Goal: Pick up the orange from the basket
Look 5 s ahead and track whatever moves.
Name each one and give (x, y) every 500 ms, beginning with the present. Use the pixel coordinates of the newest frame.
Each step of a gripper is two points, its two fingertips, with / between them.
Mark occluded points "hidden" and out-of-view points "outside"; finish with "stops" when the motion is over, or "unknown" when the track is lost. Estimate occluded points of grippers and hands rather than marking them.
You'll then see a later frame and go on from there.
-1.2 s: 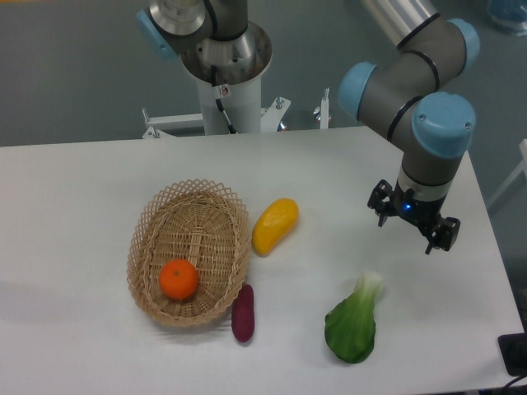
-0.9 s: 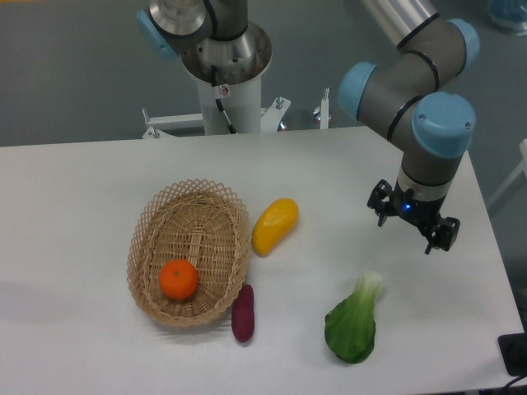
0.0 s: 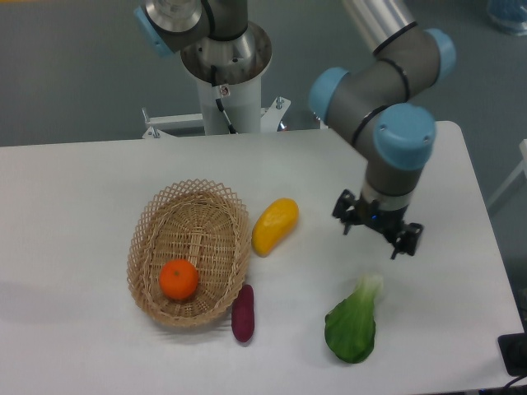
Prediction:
orange: (179, 279) (179, 279) (179, 279) (179, 279) (178, 280) (177, 281) (183, 280) (210, 276) (236, 271) (279, 262) (338, 250)
gripper: (393, 253)/(349, 232) (330, 272)/(287, 249) (273, 280)/(229, 260) (234, 279)/(194, 257) (211, 278)/(172, 256) (200, 286)/(161, 265) (197, 289)/(163, 271) (192, 290)/(169, 278) (237, 277)/(212, 266) (293, 267)/(267, 256) (360, 255)/(334, 242)

